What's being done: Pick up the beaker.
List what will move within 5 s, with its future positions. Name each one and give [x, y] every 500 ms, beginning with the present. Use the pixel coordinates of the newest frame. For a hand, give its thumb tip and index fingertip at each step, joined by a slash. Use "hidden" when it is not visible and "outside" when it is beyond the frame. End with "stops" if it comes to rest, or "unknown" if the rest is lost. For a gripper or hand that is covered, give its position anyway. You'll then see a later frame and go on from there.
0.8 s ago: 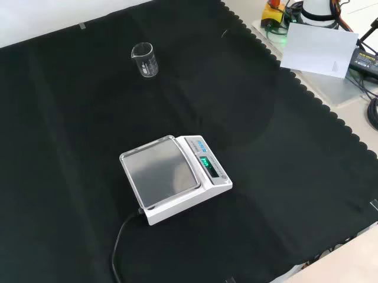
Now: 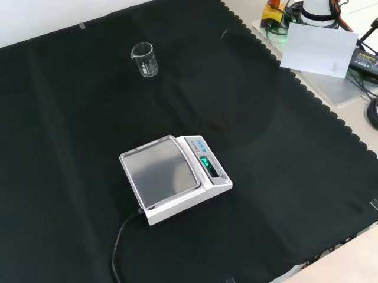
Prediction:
clear glass beaker: [145, 60] [145, 60] [145, 60] [145, 60] [145, 60] [146, 60] [148, 60] [151, 61] [152, 59] [151, 56] [148, 45]
robot hand: outside outside [181, 29]/[136, 13] [170, 39]/[128, 24] [159, 49]/[119, 35] [151, 58]/[114, 46] [154, 64]/[124, 53] [157, 69]/[133, 61] [159, 70]/[139, 64] [158, 67]/[138, 60] [155, 57]/[134, 49]

